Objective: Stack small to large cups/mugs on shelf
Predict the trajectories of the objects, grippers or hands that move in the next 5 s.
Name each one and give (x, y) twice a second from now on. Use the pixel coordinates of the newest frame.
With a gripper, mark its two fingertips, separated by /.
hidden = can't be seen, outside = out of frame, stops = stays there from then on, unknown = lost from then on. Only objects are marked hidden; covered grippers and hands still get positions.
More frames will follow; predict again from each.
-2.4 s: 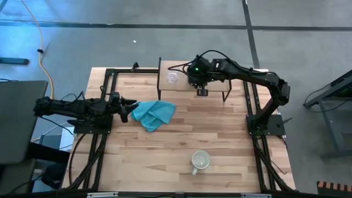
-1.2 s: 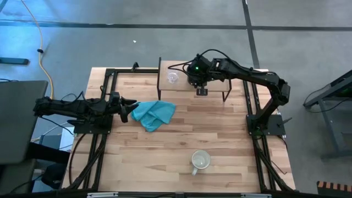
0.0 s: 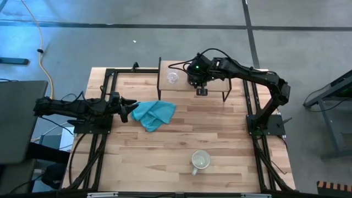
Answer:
robot's right gripper: (194, 81)/(194, 79) (194, 82)/(194, 79) (194, 81)/(194, 78) (193, 80)/(193, 77) (192, 79)/(192, 76) (192, 81)/(192, 78) (192, 82)/(193, 76) (191, 81)/(192, 75) (191, 80)/(192, 74) (191, 79)/(192, 74) (191, 72)/(192, 66)

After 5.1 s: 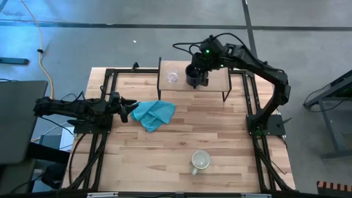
robot's right gripper: (192, 72)/(193, 65) (204, 81)/(204, 75) (208, 83)/(209, 77) (220, 79)/(221, 72) (235, 76)/(236, 69) (245, 79)/(245, 72) (256, 82)/(254, 74) (256, 86)/(254, 78) (245, 94)/(243, 87) (243, 99)/(240, 93) (234, 110)/(230, 107)

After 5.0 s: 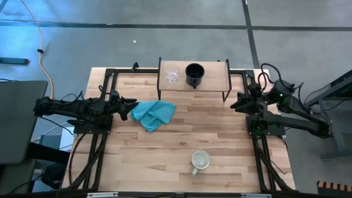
robot's right gripper: (234, 110)/(230, 107) (232, 117)/(229, 115) (228, 127)/(226, 124) (226, 139)/(225, 135) (223, 154)/(224, 149) (214, 160)/(215, 154) (209, 157)/(212, 153) (209, 153)/(211, 149) (208, 154)/(210, 150) (207, 155)/(209, 151) (205, 152)/(207, 148)

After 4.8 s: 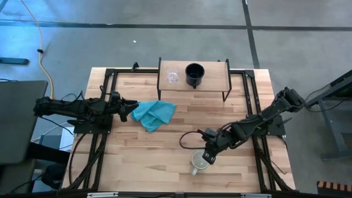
white mug: (201, 161) (201, 161) (201, 161) (201, 161) (201, 161) (201, 161) (201, 161) (203, 160) (204, 159) (207, 155) (210, 150)
robot's right gripper: (205, 152)/(208, 148) (205, 153)/(206, 148) (204, 154)/(206, 150) (203, 154)/(205, 149) (204, 154)/(205, 150) (203, 154)/(205, 149) (203, 154)/(204, 150) (204, 152)/(204, 152) (206, 151)/(206, 151) (209, 152)/(209, 152) (212, 146)/(212, 146)

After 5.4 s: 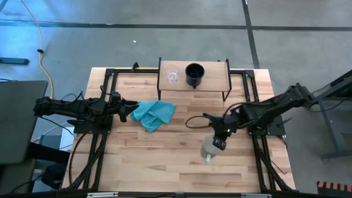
white mug: (212, 147) (215, 132) (218, 118) (221, 103) (222, 96) (222, 88) (222, 82) (221, 81) (218, 76) (214, 71) (215, 70)
robot's right gripper: (214, 138)/(214, 138) (221, 125)/(221, 125) (226, 104)/(226, 104) (223, 94)/(223, 94) (221, 82)/(221, 82) (221, 76)/(221, 76) (223, 73)/(223, 73) (221, 71)/(221, 71) (220, 68)/(220, 68) (216, 61)/(216, 61) (217, 62)/(217, 62)

